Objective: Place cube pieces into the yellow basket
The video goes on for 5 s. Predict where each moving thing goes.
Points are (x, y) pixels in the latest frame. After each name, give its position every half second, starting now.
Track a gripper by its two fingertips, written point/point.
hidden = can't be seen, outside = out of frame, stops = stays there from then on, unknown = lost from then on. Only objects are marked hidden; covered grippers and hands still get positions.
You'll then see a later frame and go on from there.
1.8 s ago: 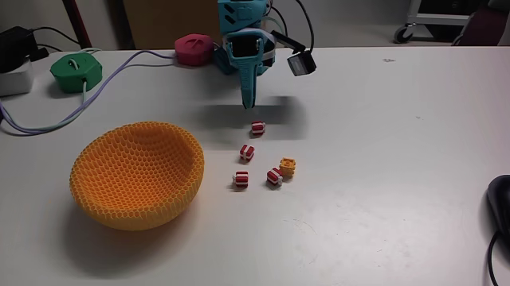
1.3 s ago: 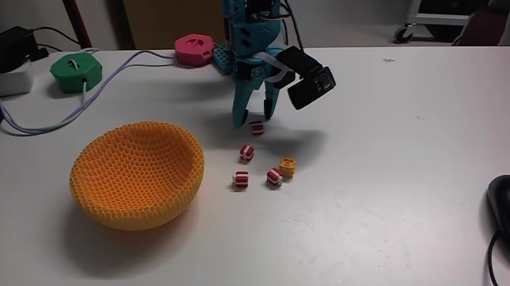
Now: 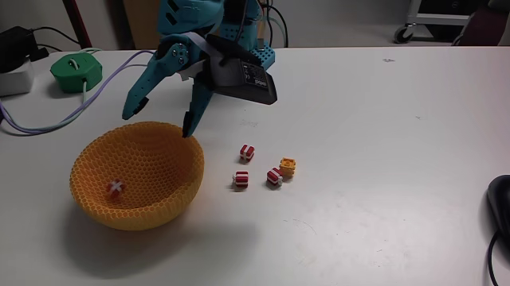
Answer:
red and white striped cube: (116, 188) (132, 188) (143, 189) (143, 189) (143, 189) (147, 195) (152, 192) (153, 191) (153, 191) (153, 191) (123, 191)
red and white striped cube: (247, 152) (247, 152) (249, 151) (253, 149) (181, 137) (150, 170) (147, 182) (147, 182) (147, 182) (147, 182) (130, 179)
yellow cube: (287, 167) (287, 167) (287, 167) (287, 167) (287, 167) (287, 167) (287, 167) (287, 167) (292, 168) (222, 128) (143, 188)
red and white striped cube: (274, 176) (274, 176) (274, 176) (274, 176) (274, 176) (274, 176) (274, 176) (274, 176) (277, 178) (269, 187) (269, 187)
teal robot gripper: (126, 118)/(186, 137) (187, 131)/(238, 139) (228, 143)/(268, 143) (242, 152)/(263, 151) (163, 127)/(195, 134) (131, 99)/(195, 122) (237, 139)/(296, 141) (268, 168)/(311, 163) (280, 172)/(300, 171) (208, 132)/(232, 133) (131, 119)/(195, 141)

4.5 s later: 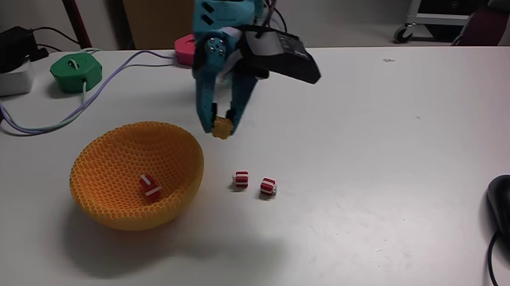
red and white striped cube: (153, 191) (123, 191) (127, 191) (132, 192) stops
red and white striped cube: (147, 182) (130, 179) (133, 179) (136, 179) (139, 179) (139, 179) (135, 177) stops
yellow cube: (222, 128) (143, 188) (145, 186) (147, 185) (150, 184) (150, 184) (149, 182) stops
red and white striped cube: (269, 187) (269, 187) (269, 187) (269, 187) (269, 187) (256, 176) (160, 187) (151, 192) stops
red and white striped cube: (241, 179) (241, 179) (237, 180) (233, 181) (229, 182) (229, 182) (229, 182) (229, 182) (229, 182) (240, 182) (191, 162)
teal robot gripper: (208, 132)/(232, 133) (131, 119)/(195, 141) (168, 145)/(225, 159) (206, 171)/(255, 177) (243, 196)/(285, 195) (245, 185)/(265, 184) (124, 134)/(180, 157) (222, 144)/(280, 145) (212, 166)/(262, 170) (228, 184)/(255, 186) (172, 160)/(203, 169)

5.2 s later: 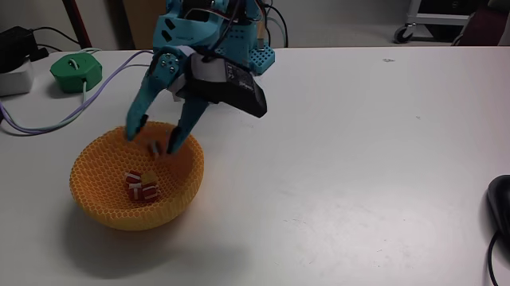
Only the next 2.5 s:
red and white striped cube: (155, 149) (142, 184) (137, 199) stops
teal robot gripper: (129, 140)/(170, 153) (186, 113)/(202, 119) (216, 103)/(220, 104) (227, 104)/(230, 104) (232, 106)/(234, 104) (234, 107)/(235, 105)

